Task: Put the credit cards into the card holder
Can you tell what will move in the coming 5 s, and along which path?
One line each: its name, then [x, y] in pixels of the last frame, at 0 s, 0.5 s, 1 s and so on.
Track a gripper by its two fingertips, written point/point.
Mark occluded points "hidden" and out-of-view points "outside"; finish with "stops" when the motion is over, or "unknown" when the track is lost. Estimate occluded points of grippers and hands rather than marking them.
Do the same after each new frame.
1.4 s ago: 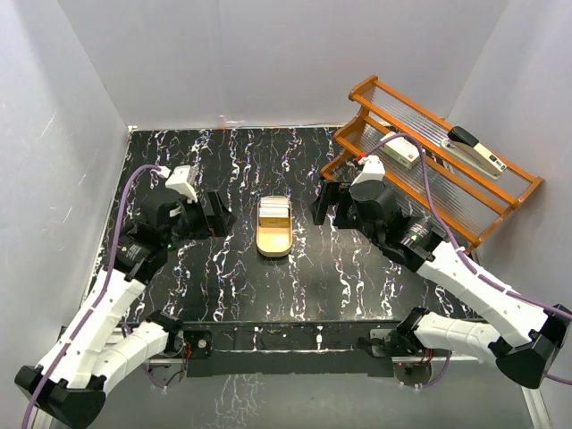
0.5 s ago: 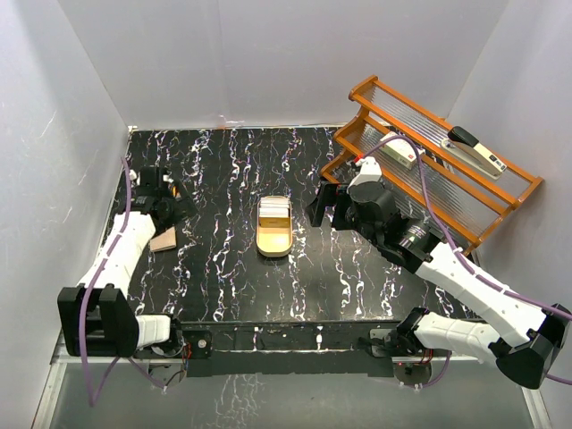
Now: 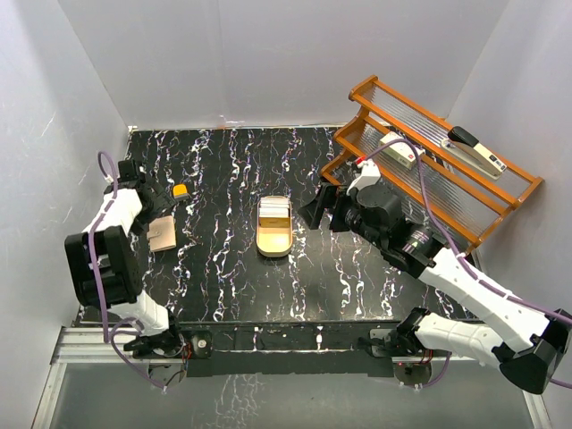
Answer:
beige card holder: [162, 233] [184, 247] [207, 261] [230, 272] [239, 272] [241, 272] [242, 273] [241, 272] [241, 272] [254, 274] [267, 276]
robot's left gripper: [146, 230]/[168, 211] [154, 232]/[173, 217] [185, 246]/[203, 233] [219, 266]/[236, 251] [214, 271]/[233, 256] [224, 287]/[241, 275] [223, 276]/[239, 264] [222, 281]/[235, 272] [227, 282]/[235, 276] [235, 277]/[248, 268] [253, 280]/[268, 271]
robot's right gripper: [299, 209]/[330, 208] [300, 209]/[331, 209] [304, 213]/[336, 213] [295, 231]/[322, 232] [282, 238]/[302, 241] [266, 259]/[281, 260] [254, 277]/[266, 277] [250, 279]/[261, 278] [252, 279]/[259, 278] [266, 277]/[268, 276] [280, 275]/[283, 274]

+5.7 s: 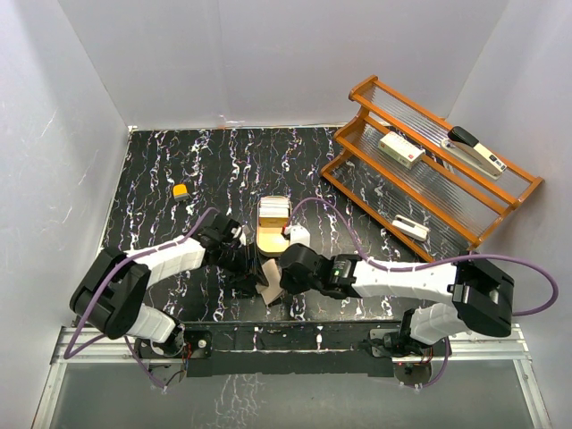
beige card holder: [271, 282] [267, 284] [267, 285] [269, 285] [283, 284] [285, 284] [282, 284] [279, 283] [281, 284] [296, 283] [297, 282]
robot's left gripper: [254, 289]/[266, 284] [250, 286]/[254, 285] [251, 287]/[253, 286] [253, 288]/[255, 287] [260, 285]/[262, 285] [261, 280]/[276, 276] [262, 283]/[284, 285] [261, 280]/[269, 281] [263, 283]/[267, 283] [283, 279]/[285, 279] [290, 278]/[292, 278]
robot's right gripper: [281, 284]/[283, 283] [282, 285]/[284, 285] [276, 286]/[287, 285] [280, 287]/[285, 286] [295, 288]/[304, 288] [294, 283]/[304, 282] [297, 285]/[307, 285] [298, 284]/[304, 285] [301, 285]/[307, 285] [301, 279]/[316, 279] [299, 285]/[315, 283]

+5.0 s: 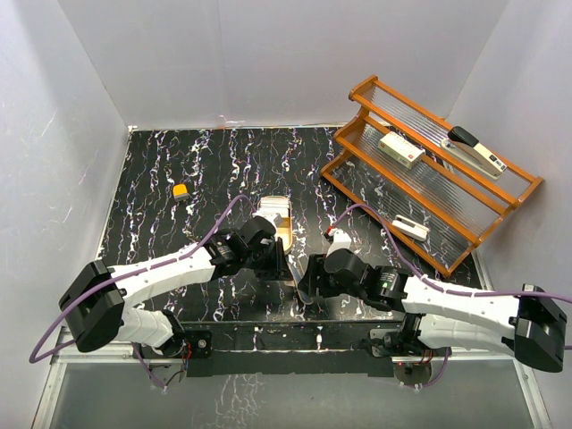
beige card holder: [297, 282] [299, 284] [301, 285] [302, 286] [302, 287] [306, 286] [303, 285] [300, 290] stops
robot's left gripper: [290, 278]/[292, 278] [280, 281]/[283, 281] [256, 285]/[268, 283] [260, 284]/[283, 283] [266, 288]/[279, 288] [285, 282]/[288, 281] [285, 284]/[286, 284] [279, 290]/[281, 289] [277, 291]/[279, 291] [280, 291]/[286, 289] [284, 290]/[288, 289]
robot's right gripper: [299, 285]/[315, 283] [315, 281]/[319, 281] [323, 285]/[326, 285] [323, 286]/[326, 286] [324, 288]/[327, 289] [323, 289]/[331, 290] [305, 276]/[321, 275] [301, 264]/[318, 262] [308, 284]/[314, 283] [305, 290]/[310, 289] [303, 290]/[308, 289]

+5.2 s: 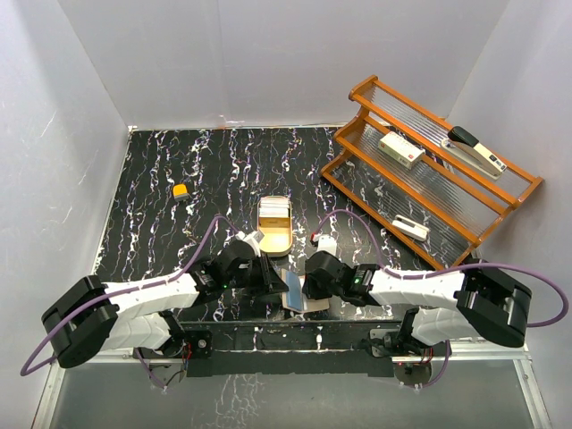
robot's left gripper: [286, 289]/[288, 288] [286, 289]/[287, 288] [284, 288]/[285, 288] [282, 289]/[284, 289] [282, 289]/[284, 289] [282, 289]/[283, 289] [277, 292]/[281, 290] [268, 293]/[280, 289] [273, 292]/[275, 292] [274, 291]/[275, 291] [265, 294]/[267, 293]
robot's right gripper: [303, 290]/[308, 289] [302, 289]/[313, 288] [289, 291]/[307, 290] [287, 294]/[304, 293] [298, 293]/[314, 292] [314, 280]/[330, 280] [296, 280]/[305, 280] [299, 290]/[307, 290] [299, 279]/[309, 276] [285, 239]/[299, 228] [277, 219]/[290, 204]

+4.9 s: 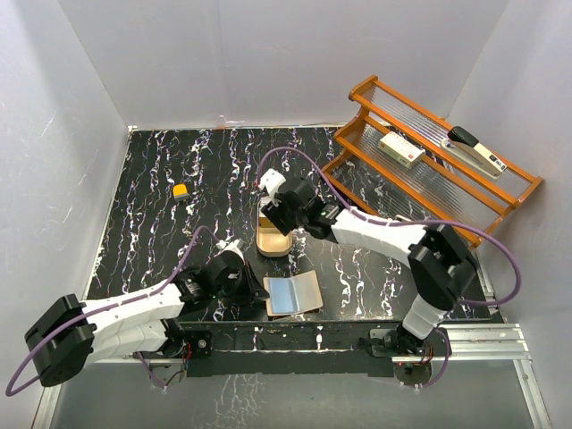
tan oval tray with cards: [274, 226] [274, 226] [274, 226] [275, 225] [276, 223] [277, 219] [275, 214] stops
gold credit card: [274, 222] [274, 223] [274, 225] [274, 224] [276, 220] [275, 215] [273, 209] [285, 245] [298, 277] [302, 282] [298, 279]
robot's right gripper: [277, 221]/[291, 206] [275, 227]/[285, 208] [278, 222]/[287, 204] [277, 218]/[284, 204] [280, 214]/[283, 206] [282, 209]/[283, 207] [281, 222]/[283, 220] [294, 262]/[296, 261] [302, 280]/[303, 280] [305, 283]/[307, 283] [300, 281]/[302, 281]

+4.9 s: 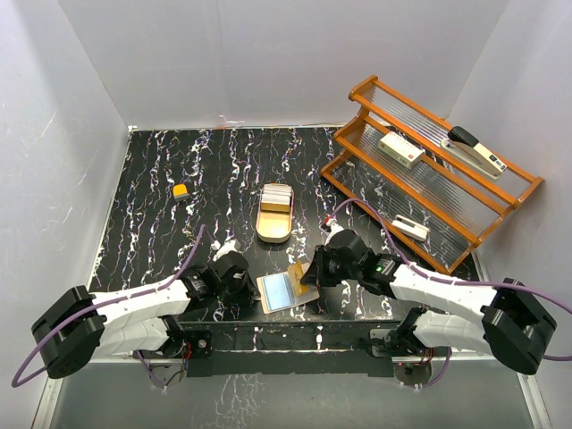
gold credit card: [299, 278] [296, 282] [294, 284] [292, 285] [293, 287] [294, 287] [291, 288] [287, 289] [284, 290] stops
robot's right gripper: [301, 281]/[303, 281] [297, 283]/[299, 283] [297, 286]/[298, 286] [297, 287]/[299, 287] [297, 290]/[301, 291] [297, 288]/[307, 289] [296, 289]/[302, 290] [294, 289]/[297, 289] [291, 290]/[294, 290] [287, 273]/[296, 271] [276, 218]/[290, 210]

